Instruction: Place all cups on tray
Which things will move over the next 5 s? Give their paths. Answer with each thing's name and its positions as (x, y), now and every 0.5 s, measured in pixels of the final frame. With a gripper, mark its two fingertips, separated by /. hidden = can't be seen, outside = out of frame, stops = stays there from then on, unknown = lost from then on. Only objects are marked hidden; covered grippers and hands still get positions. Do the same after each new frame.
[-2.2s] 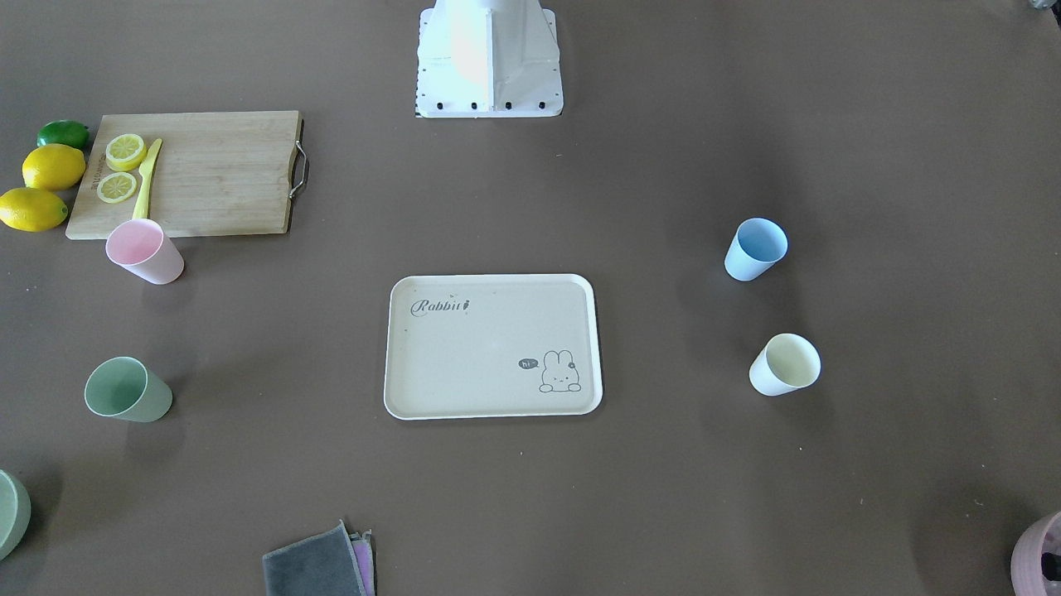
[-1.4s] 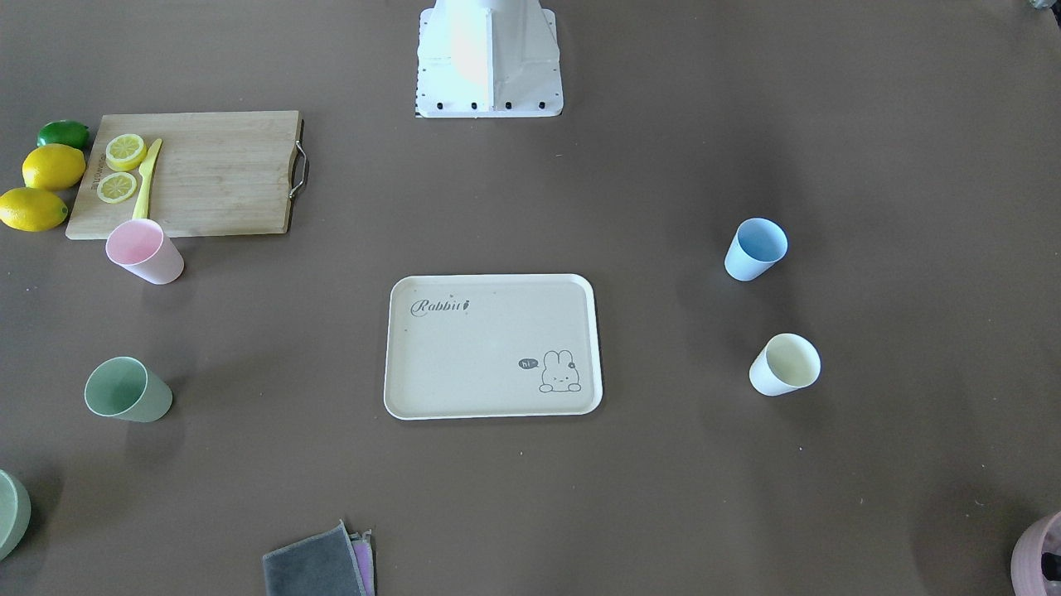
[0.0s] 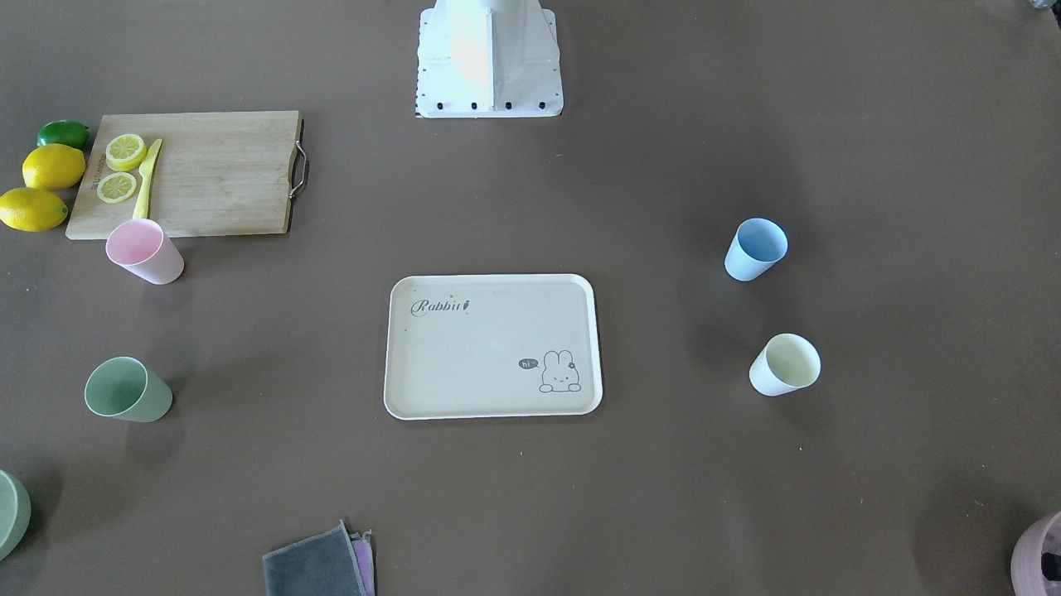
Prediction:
cream cup: (784, 364) (784, 364) (784, 364) (784, 364) (784, 364) (784, 364) (734, 364) (676, 364) (626, 365) (578, 367) (570, 367)
robot's left gripper: outside outside (1030, 334)/(961, 307) (892, 355)/(832, 338) (841, 381)/(788, 366) (818, 377)/(784, 367) (795, 375)/(787, 373) (726, 374)/(724, 373) (614, 364)/(612, 364) (593, 368)/(592, 368) (605, 365)/(569, 360)
robot's right gripper: outside outside outside (51, 320)/outside (66, 322)/outside stops

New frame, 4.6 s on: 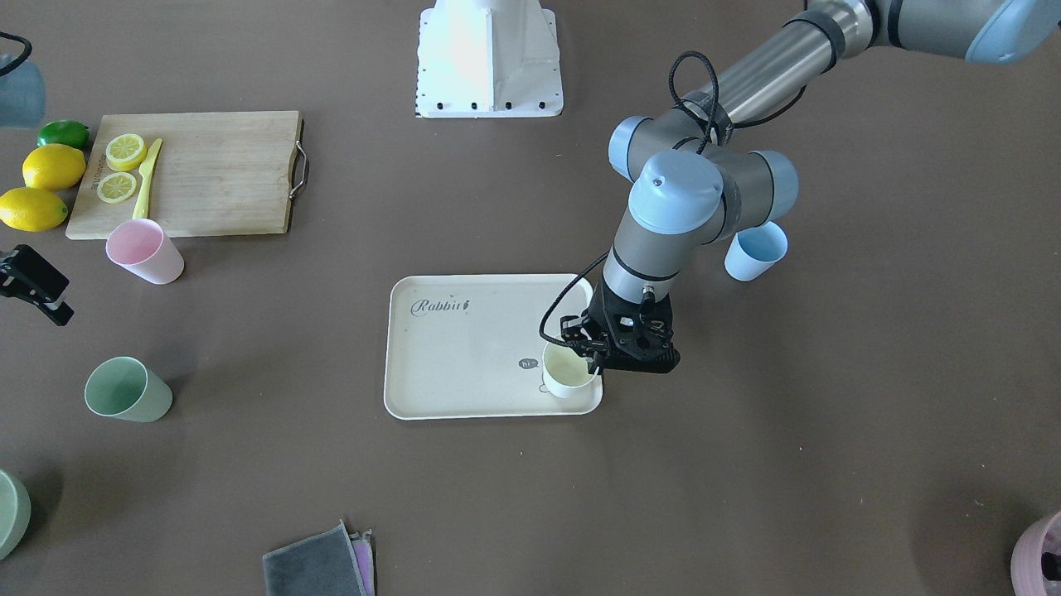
green cup: (128, 389) (128, 389) (128, 389) (130, 389) (132, 389) (167, 390) (262, 382) (372, 356) (407, 349) stops
robot's left gripper: (593, 368)/(591, 368) (611, 363)/(563, 357) (678, 357)/(613, 344) (694, 352)/(630, 338) (695, 353)/(631, 339) (695, 353)/(631, 339) (694, 352)/(630, 338) (694, 352)/(630, 338) (693, 351)/(629, 337) (698, 348)/(634, 334) (756, 303)/(695, 289)
robot's right gripper: (65, 320)/outside (67, 321)/outside (93, 367)/(21, 367) (118, 388)/(54, 386) (113, 388)/(82, 388) (122, 392)/(121, 392) (252, 383)/(250, 382) (374, 350)/(372, 349) (390, 345)/(386, 344) (410, 353)/(359, 345) (340, 358)/(273, 351)

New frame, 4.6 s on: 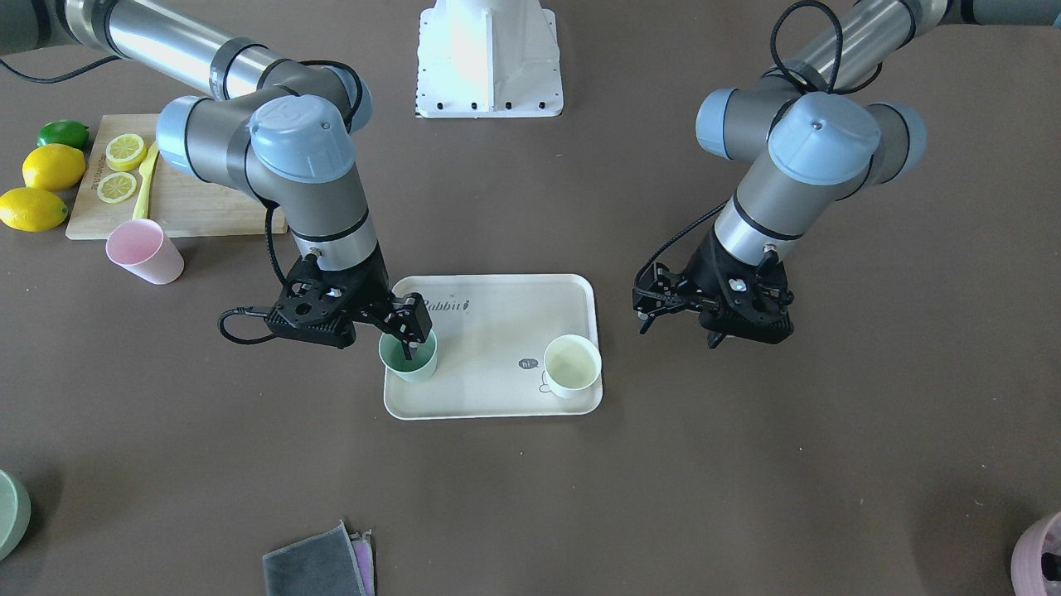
blue cup: hidden hidden hidden (756, 248) (747, 248) (679, 269) (625, 282) (582, 289) (557, 293) stops
robot's left gripper: (706, 342)/(642, 328) (771, 292)/(711, 278) (828, 263)/(770, 247) (812, 258)/(764, 244) (767, 255)/(766, 255) (692, 276)/(690, 276) (611, 289)/(609, 289) (576, 291)/(571, 290) (624, 320)/(565, 305) (726, 323)/(662, 303) (741, 323)/(676, 302)
robot's right gripper: (407, 355)/(347, 345) (313, 356)/(245, 350) (217, 334)/(146, 333) (188, 326)/(116, 325) (180, 320)/(108, 319) (170, 317)/(99, 315) (168, 317)/(96, 314) (167, 317)/(96, 315) (150, 304)/(78, 304) (93, 252)/(27, 255) (109, 240)/(46, 242)

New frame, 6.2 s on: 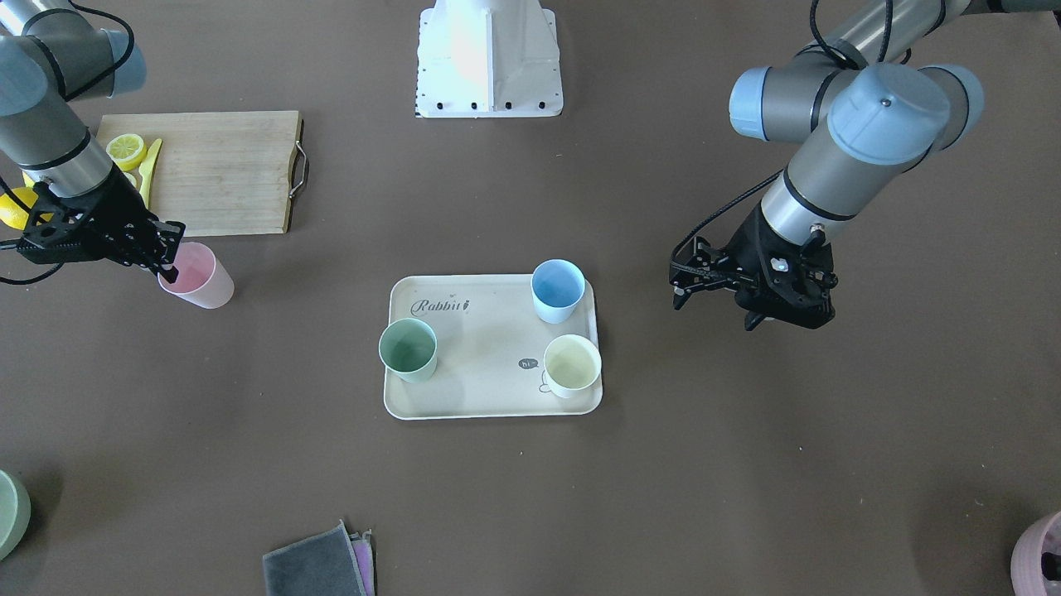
pink cup: (196, 275) (271, 282) (347, 289) (421, 296) stops
robot's left gripper: (741, 325)/(677, 305) (740, 324)/(676, 305) (740, 325)/(675, 305) (738, 326)/(674, 306) (736, 326)/(672, 306) (766, 334)/(700, 313) (932, 334)/(851, 312) outside outside outside outside
robot's right gripper: (171, 278)/(169, 278) (267, 290)/(265, 290) (355, 279)/(352, 279) (399, 294)/(396, 293) (422, 294)/(379, 290) (301, 314)/(229, 316) (16, 320)/outside outside outside outside outside

